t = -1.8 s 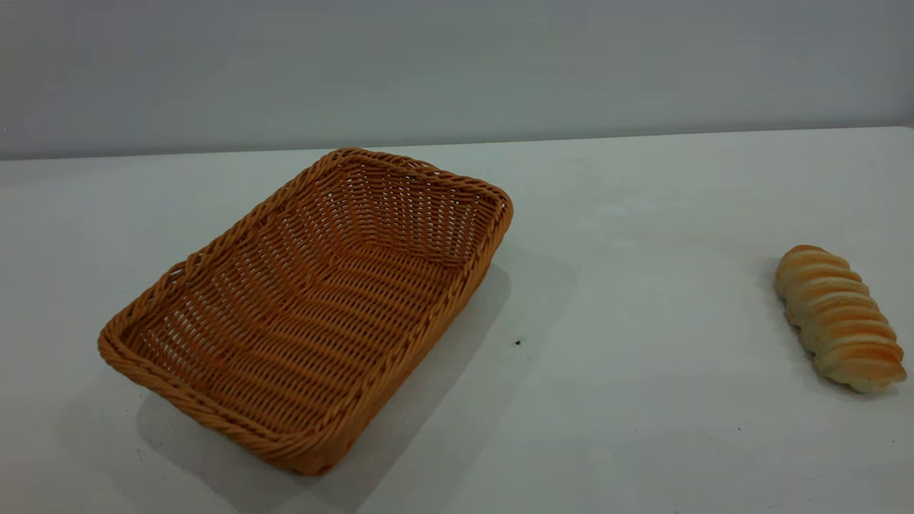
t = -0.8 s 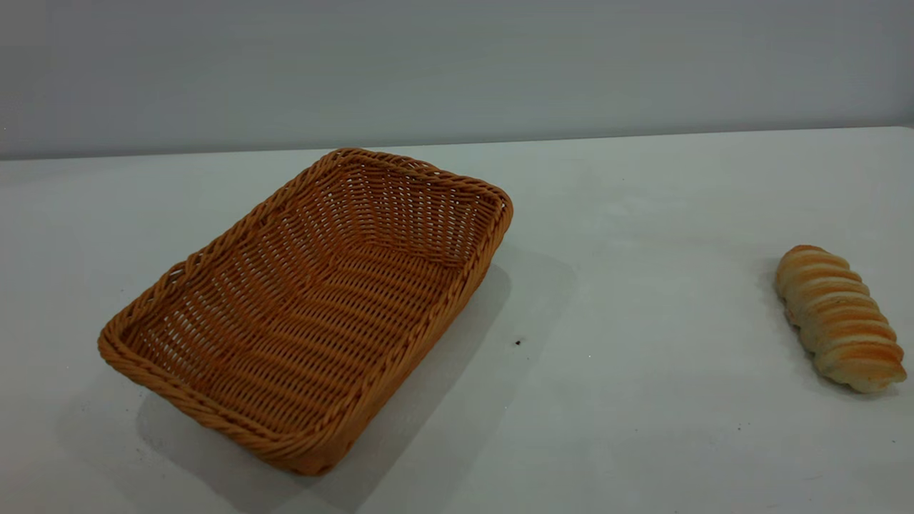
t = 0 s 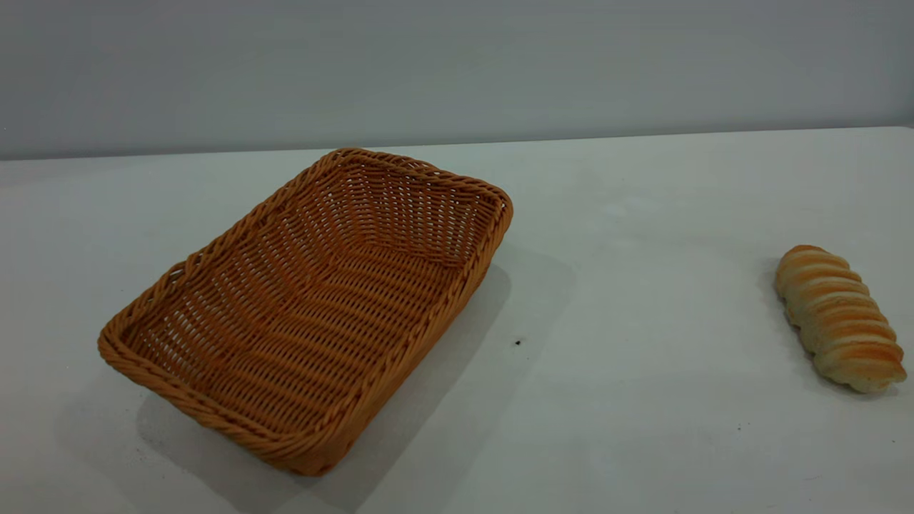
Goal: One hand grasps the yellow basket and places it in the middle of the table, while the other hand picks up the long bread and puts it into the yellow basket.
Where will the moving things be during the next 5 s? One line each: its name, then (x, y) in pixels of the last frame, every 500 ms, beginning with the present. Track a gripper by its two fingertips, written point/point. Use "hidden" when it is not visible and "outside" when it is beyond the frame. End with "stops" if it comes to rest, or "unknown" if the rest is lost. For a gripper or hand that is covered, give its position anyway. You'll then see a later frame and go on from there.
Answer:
yellow-brown wicker basket: (308, 308) (308, 308) (308, 308) (308, 308) (308, 308) (308, 308) (308, 308) (308, 308) (330, 314) (374, 315) (420, 311)
robot's left gripper: outside outside outside outside/(32, 340) (28, 395)/(106, 349) (61, 403)/(135, 356) (74, 419)/(146, 373) (108, 410)/(170, 366) (155, 387)/(182, 366) (172, 363)/(187, 352) (230, 259)/(245, 251)

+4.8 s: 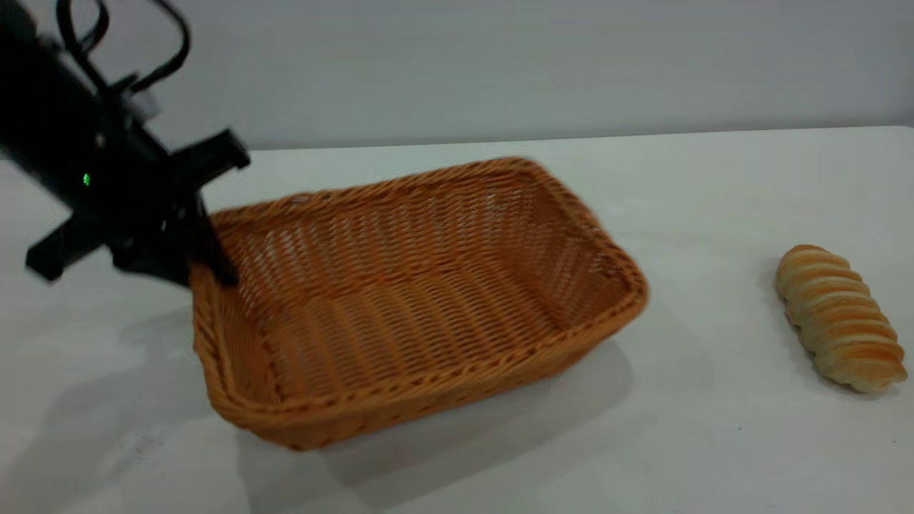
yellow-brown wicker basket: (411, 303) (439, 329) (434, 354) stops
robot's left gripper: (217, 287)/(231, 279) (248, 279)/(263, 273) (258, 309)/(272, 305) (239, 307)/(296, 296) (240, 289)/(292, 282) (224, 167)/(274, 162) (187, 44)/(241, 34) outside outside outside outside
robot's right gripper: outside outside outside outside outside (886, 201)/outside (833, 251)/outside (799, 294)/(872, 287) (829, 308)/(902, 301) (823, 333)/(894, 327) (846, 341)/(866, 339)

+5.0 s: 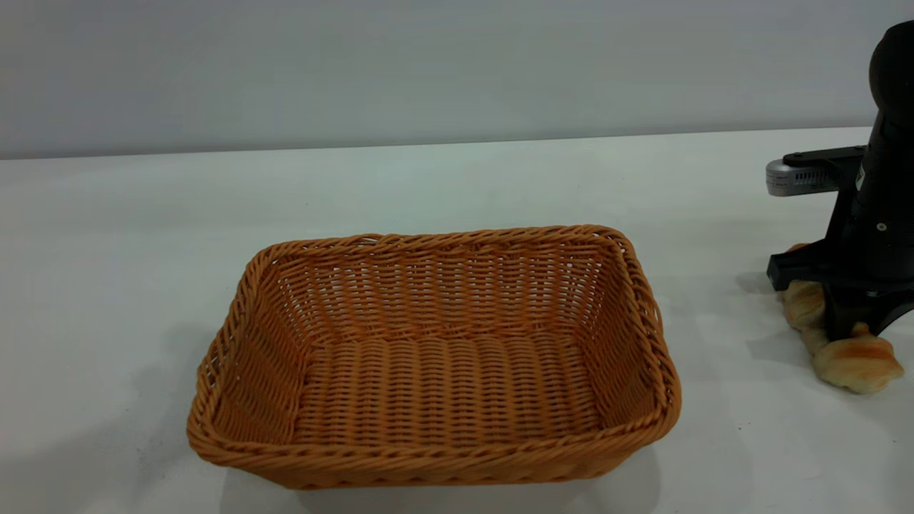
long ridged bread: (840, 321) (861, 310) (829, 155) (590, 186) (518, 293) (515, 346) (517, 366) stops
robot's right gripper: (846, 341)/(866, 339) (879, 326)/(888, 325) (845, 155)/(855, 153) (605, 202)/(613, 198) (533, 308)/(541, 302) (504, 328)/(557, 287) (575, 177)/(617, 150) (790, 56)/(828, 37) outside outside outside

